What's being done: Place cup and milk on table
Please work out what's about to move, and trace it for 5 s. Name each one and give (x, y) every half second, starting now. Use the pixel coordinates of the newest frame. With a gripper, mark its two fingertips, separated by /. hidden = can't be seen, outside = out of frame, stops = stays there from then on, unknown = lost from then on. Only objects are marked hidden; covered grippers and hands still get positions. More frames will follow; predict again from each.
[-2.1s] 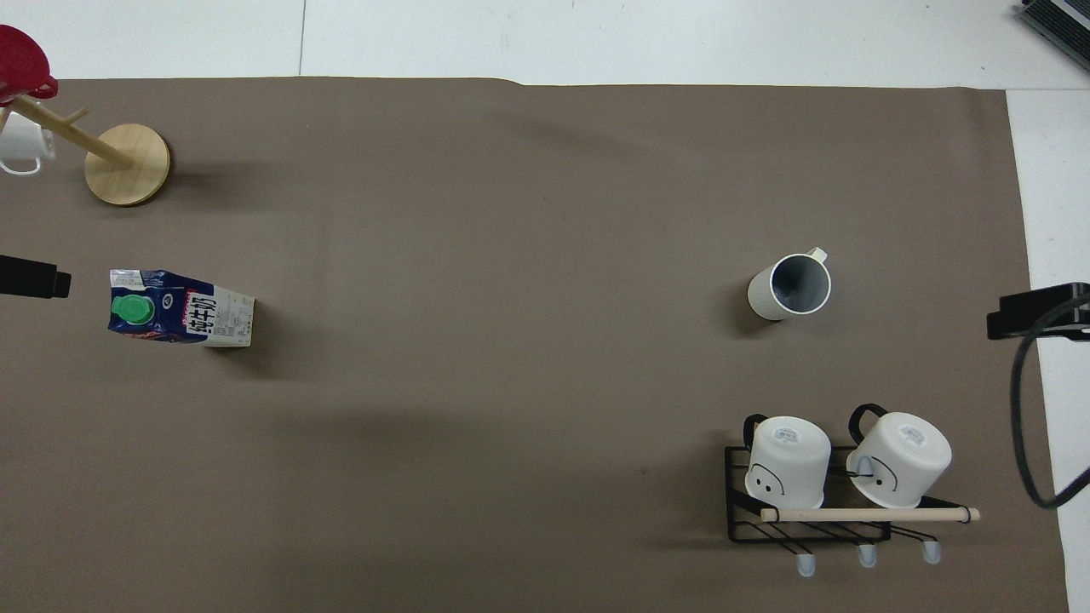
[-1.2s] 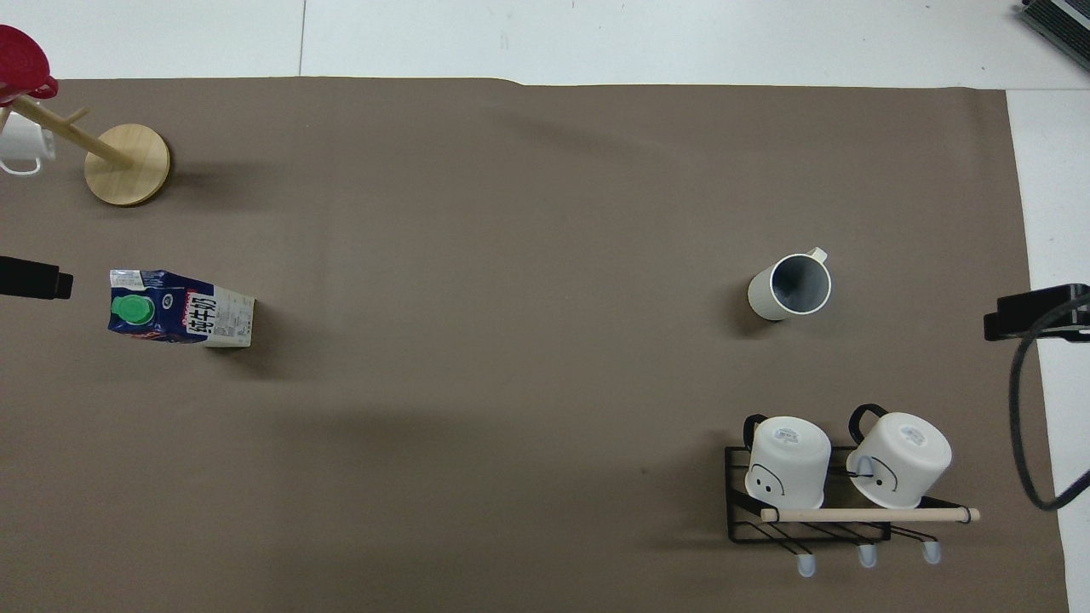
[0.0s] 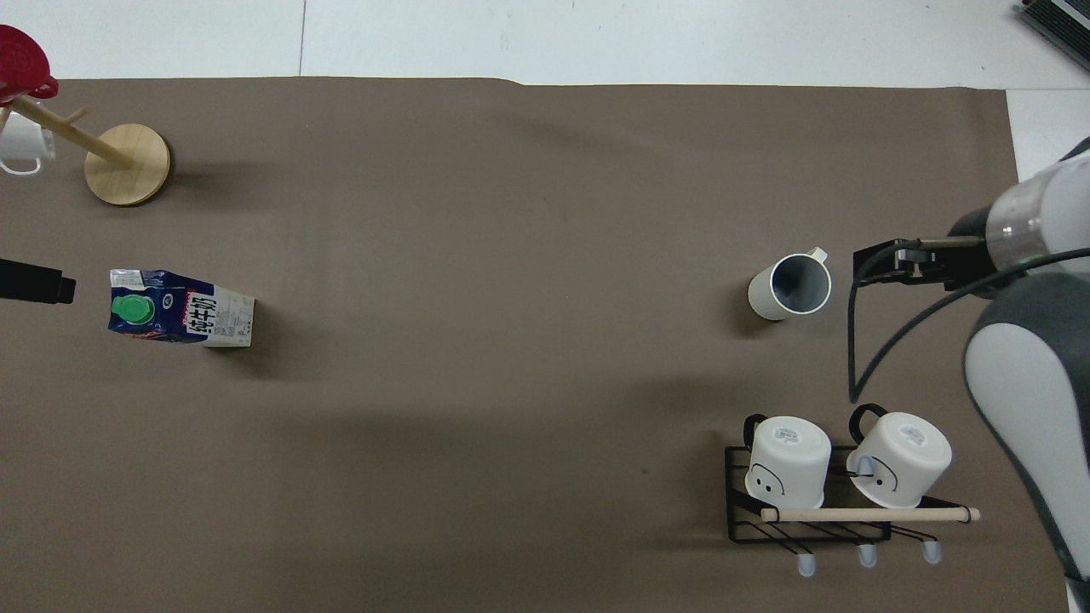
plain white cup: (790, 286) (790, 286) (790, 286) (790, 286) (790, 286) (790, 286) (767, 284) (744, 283) hidden hidden hidden
robot's right gripper: (944, 279)/(860, 276) (821, 279)/(750, 273) (808, 298)/(744, 292) (803, 295)/(743, 289) (789, 294)/(745, 289) (764, 291)/(761, 291) (753, 289)/(750, 288) (689, 289)/(686, 289) (618, 305)/(615, 305) (548, 348)/(545, 349) (549, 359)/(547, 360)

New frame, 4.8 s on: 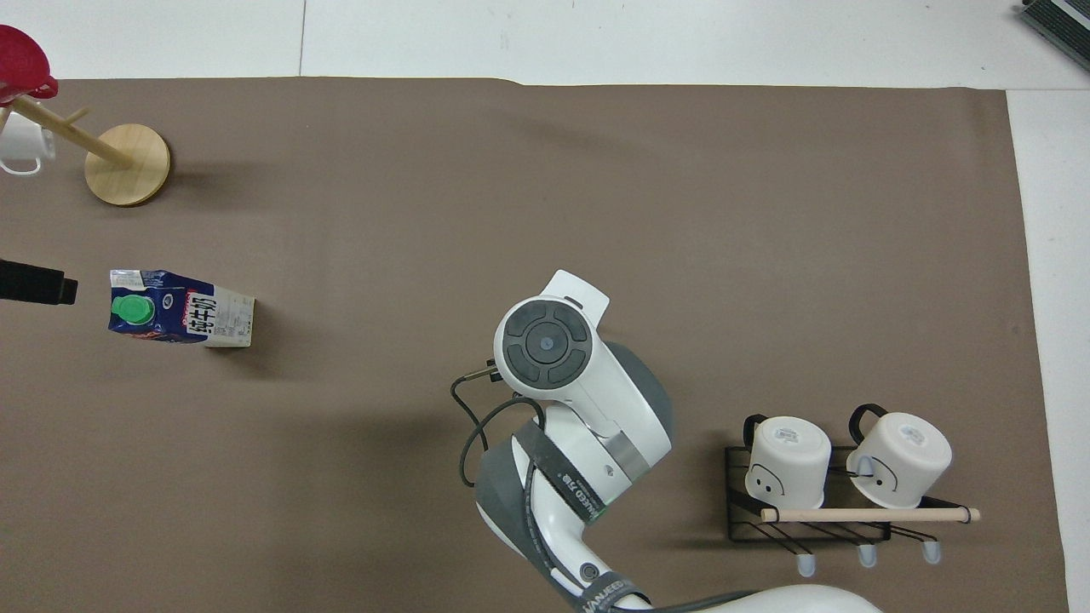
blue and white milk carton: (181, 308) (181, 308) (181, 308) (181, 308) (181, 308) (181, 308) (181, 308) (181, 308) (182, 305) (202, 301) (279, 304)
robot's left gripper: (64, 288)/outside (64, 288)/outside (63, 294)/outside (64, 293)/outside (91, 277)/outside (154, 280)/(74, 272) (178, 281)/(104, 274) (195, 286)/(124, 280) (189, 284)/(134, 279) (185, 281)/(142, 277) (279, 278)/(236, 274)
robot's right gripper: (542, 359)/(539, 360) (552, 362)/(549, 362) (555, 361)/(550, 362) (573, 342)/(521, 354) (637, 315)/(566, 324) (721, 320)/(644, 322) (870, 313)/(785, 304) (990, 341)/(900, 329) (1061, 303)/(960, 288) (1085, 315)/(978, 305) (1075, 324)/(970, 315)

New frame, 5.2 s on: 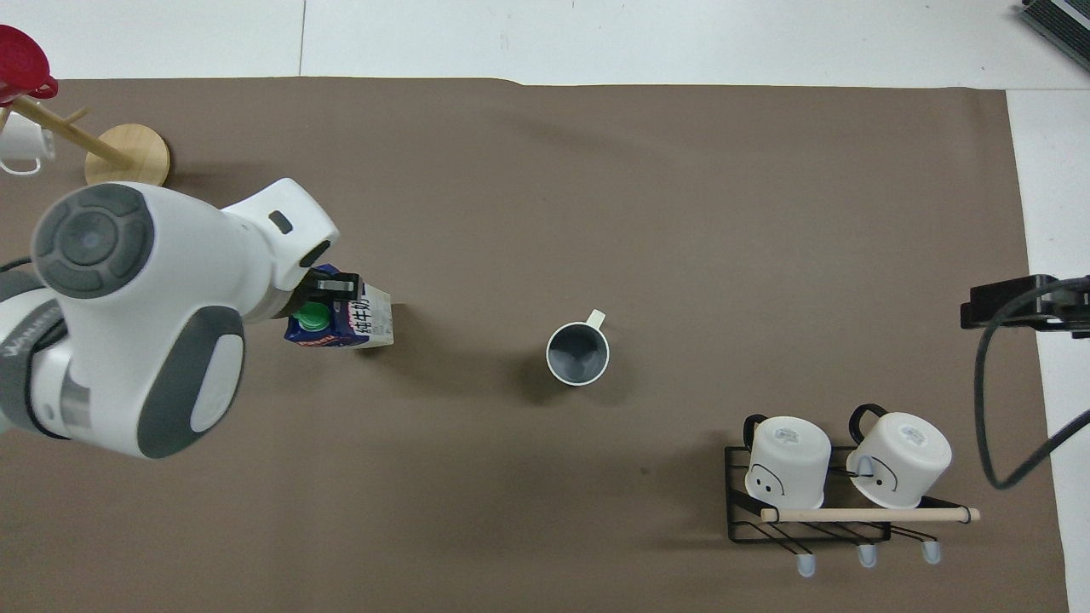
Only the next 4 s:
blue and white milk carton: (339, 310) (462, 337) (504, 346) stops
robot's left gripper: (346, 288)/(303, 286) (469, 319)/(425, 319) (513, 326)/(467, 325) (528, 328)/(456, 326) (468, 312)/(387, 315) (317, 283)/(232, 281) (111, 272)/(8, 264) (96, 266)/outside (91, 270)/outside
robot's right gripper: (1075, 324)/(970, 315) (1070, 327)/(967, 318) (1071, 327)/(967, 318) (1072, 327)/(968, 318) (1072, 327)/(968, 318) (1072, 327)/(968, 318) (1065, 329)/(963, 320) (1063, 346)/(961, 337) (1062, 347)/(960, 337)

